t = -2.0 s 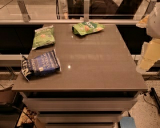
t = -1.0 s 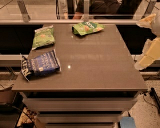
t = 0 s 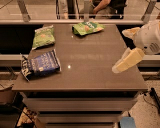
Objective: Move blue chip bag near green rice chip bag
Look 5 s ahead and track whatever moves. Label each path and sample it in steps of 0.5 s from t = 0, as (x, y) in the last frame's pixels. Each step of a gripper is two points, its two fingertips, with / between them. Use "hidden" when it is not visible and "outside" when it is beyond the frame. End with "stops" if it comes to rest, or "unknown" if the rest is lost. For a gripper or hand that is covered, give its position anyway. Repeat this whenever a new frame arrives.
robot gripper: (114, 71)/(123, 32) (103, 72)/(114, 36) (97, 71)/(110, 37) (95, 69)/(109, 36) (89, 67)/(103, 35) (81, 66)/(94, 34) (72, 66)/(84, 36) (66, 67)/(75, 38) (59, 69)/(67, 40) (53, 74)/(60, 45) (49, 75)/(54, 48)

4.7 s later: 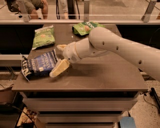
blue chip bag: (40, 65) (39, 66) (36, 67) (33, 67) (30, 67) (31, 66) (33, 60) (38, 50) (44, 40) (52, 31) (61, 21)
robot gripper: (52, 75)/(58, 47) (48, 75)/(53, 49) (45, 72)/(49, 53) (44, 67)/(46, 57) (43, 65)/(45, 59) (44, 63)/(46, 57) (47, 57)/(48, 51) (51, 48)/(53, 43) (57, 39)/(58, 34) (65, 30)/(66, 26) (72, 21)/(74, 18)

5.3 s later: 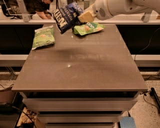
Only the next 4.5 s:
blue chip bag: (68, 17) (78, 13) (85, 17) (90, 22) (94, 27) (96, 31) (97, 34) stops
robot gripper: (78, 17)/(80, 15) (87, 14)/(89, 11) (94, 17)/(95, 14) (98, 22)/(99, 19) (101, 26)/(102, 24) (102, 31)/(102, 28) (102, 34)/(103, 32) (102, 35)/(103, 32) (100, 37)/(101, 30) (96, 41)/(100, 28)

